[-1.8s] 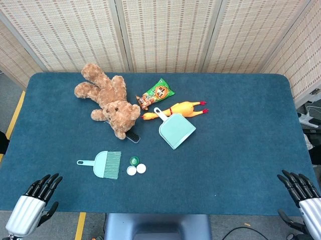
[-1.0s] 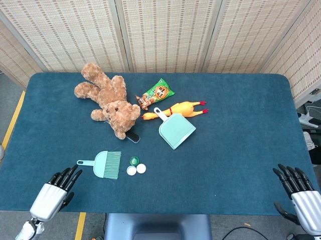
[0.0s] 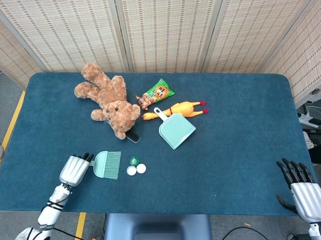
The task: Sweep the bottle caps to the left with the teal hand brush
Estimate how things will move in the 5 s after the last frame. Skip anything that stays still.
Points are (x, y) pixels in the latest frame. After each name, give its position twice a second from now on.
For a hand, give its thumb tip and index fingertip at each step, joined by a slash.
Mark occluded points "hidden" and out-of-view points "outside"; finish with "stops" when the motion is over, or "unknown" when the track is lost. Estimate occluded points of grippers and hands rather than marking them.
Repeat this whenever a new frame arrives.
teal hand brush: (102, 164) (102, 164) (102, 164) (102, 163) (101, 162) (106, 163) (129, 168) (142, 168) (140, 163) (125, 157) (109, 149)
left robot hand: (86, 167)/(93, 155) (88, 166)/(94, 156) (88, 165)/(93, 157) (86, 163)/(92, 156) (83, 160)/(91, 155) (79, 163)/(88, 156) (102, 176)/(108, 162) (121, 179)/(124, 166) (124, 173)/(125, 165) (111, 166)/(116, 160) (96, 158)/(101, 152)
right robot hand: (277, 195)/(277, 162) (278, 195)/(278, 162) (279, 195)/(278, 162) (278, 195)/(277, 162) (276, 196)/(275, 163) (276, 198)/(274, 165) (278, 200)/(276, 166) stops

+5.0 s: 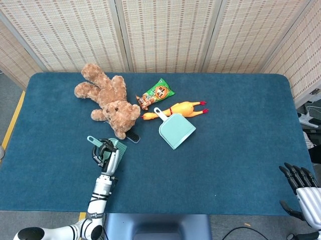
teal hand brush: (109, 149) (80, 139) (68, 134) (94, 142) (111, 164) (109, 163) (95, 151) (77, 140) (75, 137) (97, 156) (103, 168)
white bottle cap: hidden (106, 164) (106, 164) (106, 164) (106, 164) hidden hidden (84, 151) hidden (84, 151) (84, 151)
left robot hand: (96, 158)/(101, 152) (70, 149)/(76, 143) (61, 145)/(65, 140) (83, 157)/(87, 147) (100, 178)/(103, 170) (97, 175)/(101, 169) (85, 163)/(89, 157) (68, 151)/(73, 145) (66, 149)/(69, 141) (79, 161)/(82, 150) (81, 166)/(84, 158)
right robot hand: (280, 201)/(279, 166) (279, 202)/(277, 167) (277, 203)/(275, 169) (276, 205)/(273, 171) (278, 206)/(275, 171) (278, 205)/(275, 171) (278, 205)/(275, 171) (277, 205)/(275, 171) (276, 205)/(273, 171) (274, 207)/(271, 173) (275, 208)/(271, 173)

